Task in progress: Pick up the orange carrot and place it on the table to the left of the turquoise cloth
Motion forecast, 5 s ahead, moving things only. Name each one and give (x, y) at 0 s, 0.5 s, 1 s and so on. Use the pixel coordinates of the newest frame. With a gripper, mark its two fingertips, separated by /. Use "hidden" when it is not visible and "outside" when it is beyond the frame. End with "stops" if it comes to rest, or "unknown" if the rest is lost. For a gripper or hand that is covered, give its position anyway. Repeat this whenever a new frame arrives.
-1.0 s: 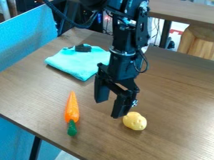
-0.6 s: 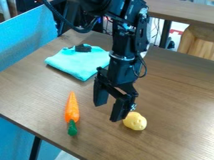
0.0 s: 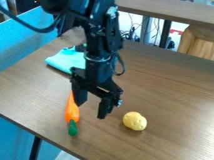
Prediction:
orange toy carrot: (72, 114) (72, 114) (72, 113) (72, 113) (72, 113) (70, 116) (57, 113) (29, 101) (1, 89) (5, 81) (13, 80)
black robot gripper: (80, 105)/(101, 118) (67, 104)/(91, 111) (64, 105)/(88, 109) (61, 105)/(84, 108) (58, 106)/(81, 107) (63, 108)/(79, 110) (55, 106)/(68, 107) (29, 95)/(42, 97) (3, 85)/(17, 88) (6, 75)/(20, 78) (15, 74)/(26, 77)

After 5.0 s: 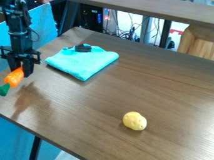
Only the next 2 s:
orange toy carrot: (13, 80) (24, 81) (25, 81) (27, 82) (29, 83)
black robot gripper: (15, 74)/(26, 77) (26, 75)/(37, 78) (26, 76)/(39, 79) (26, 76)/(40, 80) (26, 77)/(42, 81)

